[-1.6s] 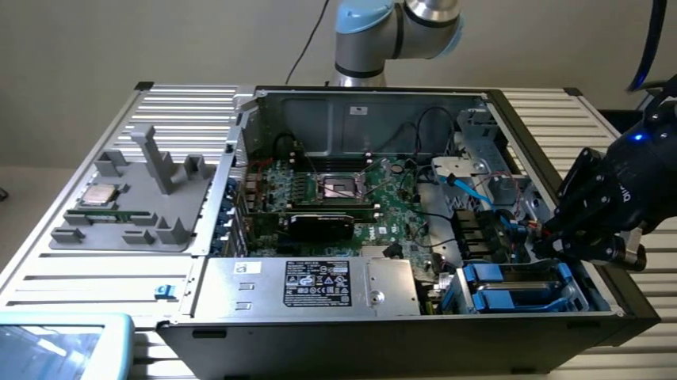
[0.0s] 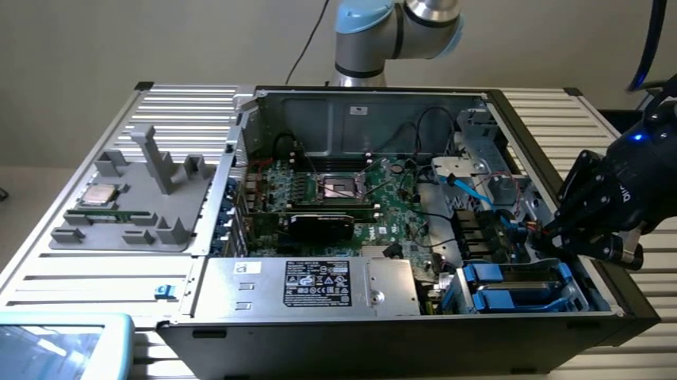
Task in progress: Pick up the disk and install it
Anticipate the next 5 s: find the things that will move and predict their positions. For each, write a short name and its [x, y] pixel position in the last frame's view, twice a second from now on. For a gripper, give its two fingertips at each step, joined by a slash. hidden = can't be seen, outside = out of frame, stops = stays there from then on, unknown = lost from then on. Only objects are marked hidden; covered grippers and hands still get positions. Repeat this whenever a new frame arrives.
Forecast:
red and black power cable: [537, 229] [531, 228] [525, 228] [521, 229] [519, 230] [518, 231] [518, 231] [520, 233] [521, 234] stops
gripper: [543, 246]/[543, 242] [532, 245]/[532, 241] [520, 245]/[520, 241] [516, 245]/[516, 241] [514, 241]/[514, 237] [518, 248]/[517, 245] [520, 249]/[519, 245] [522, 242]/[521, 239] [527, 248]/[526, 245] [534, 255]/[532, 252] [543, 264]/[541, 262]

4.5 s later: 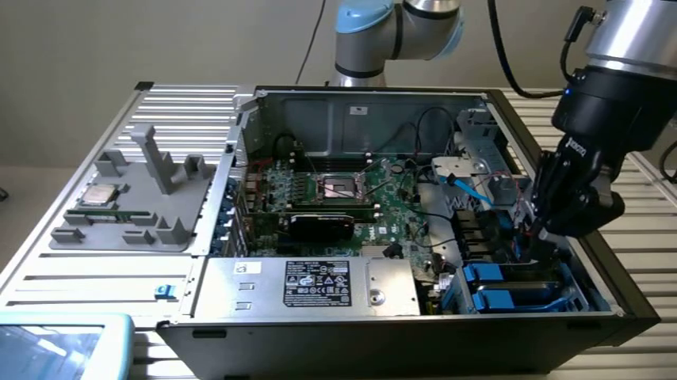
red and black power cable: [523, 235] [525, 237] [527, 238] [529, 239] [533, 237] [537, 234] [541, 233] [544, 232] [547, 231] [550, 232] [552, 233]
gripper: [534, 255]/[532, 252] [543, 264]/[541, 262] [548, 269]/[547, 267] [548, 273]/[545, 269] [547, 277]/[542, 269] [552, 281]/[540, 264] [561, 286]/[541, 258] [563, 287]/[541, 256] [566, 285]/[544, 254] [571, 286]/[549, 253] [577, 289]/[554, 255]

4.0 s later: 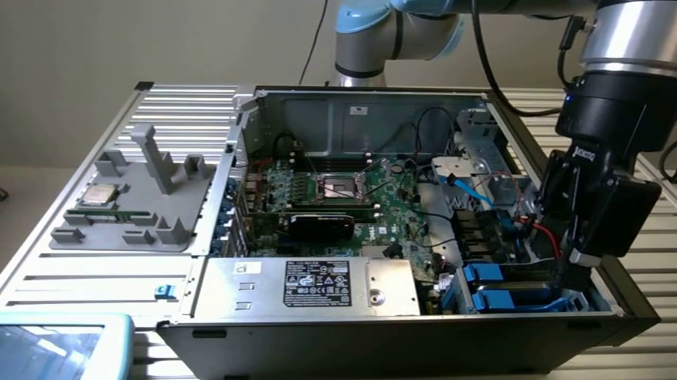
gripper: [566, 285]/[544, 254] [571, 286]/[549, 253] [577, 289]/[554, 255] [585, 290]/[563, 255] [590, 291]/[567, 256] [595, 296]/[571, 261] [598, 298]/[574, 263] [604, 295]/[580, 260] [593, 287]/[574, 250] [581, 277]/[568, 238] [578, 271]/[567, 232]

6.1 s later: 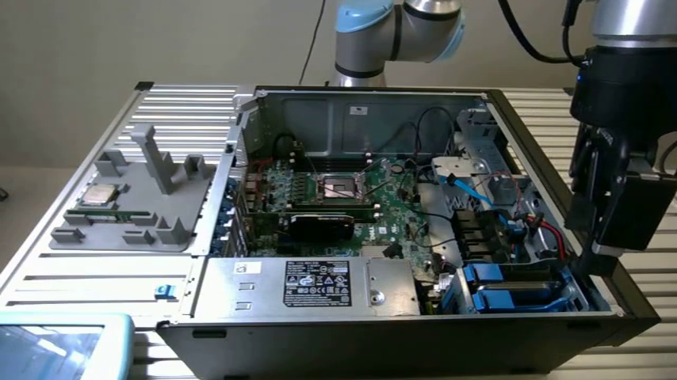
gripper: [594, 270]/[579, 229] [598, 277]/[582, 235] [597, 279]/[581, 237] [597, 279]/[581, 237] [597, 279]/[581, 237] [596, 279]/[580, 237] [600, 279]/[579, 236] [606, 278]/[579, 234] [594, 274]/[573, 241] [593, 275]/[569, 241] [587, 279]/[563, 244]

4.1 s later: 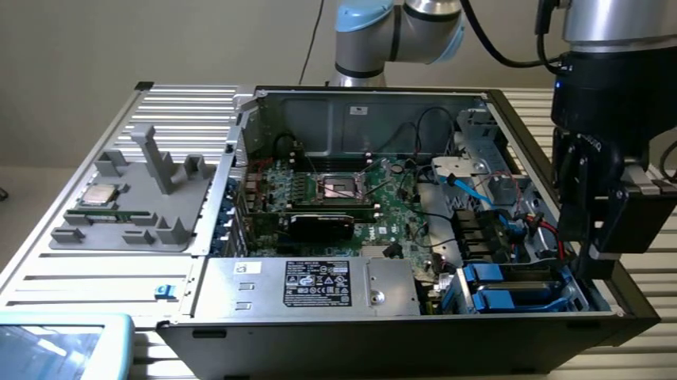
gripper: [592, 275]/[571, 241] [592, 275]/[569, 241] [586, 280]/[562, 245] [576, 285]/[552, 249] [570, 281]/[546, 245] [568, 275]/[542, 239] [569, 278]/[542, 242] [572, 280]/[543, 244] [576, 281]/[545, 244] stops

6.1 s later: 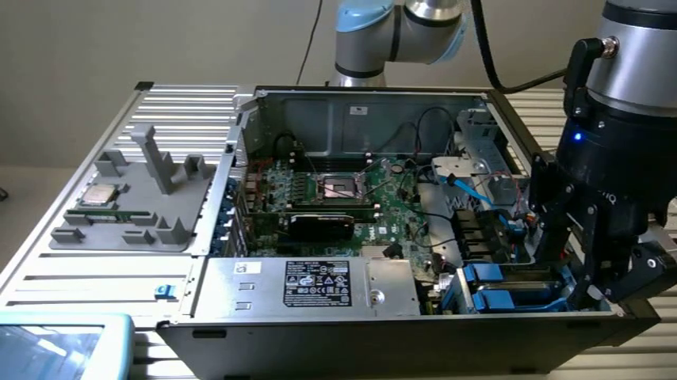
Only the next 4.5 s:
gripper: [582, 302]/[549, 260] [580, 307]/[548, 265] [574, 298]/[550, 263] [568, 286]/[546, 251] [569, 295]/[547, 259] [567, 297]/[546, 260] [566, 286]/[546, 250] [566, 286]/[547, 249] [563, 288]/[544, 251] [561, 288]/[542, 252]

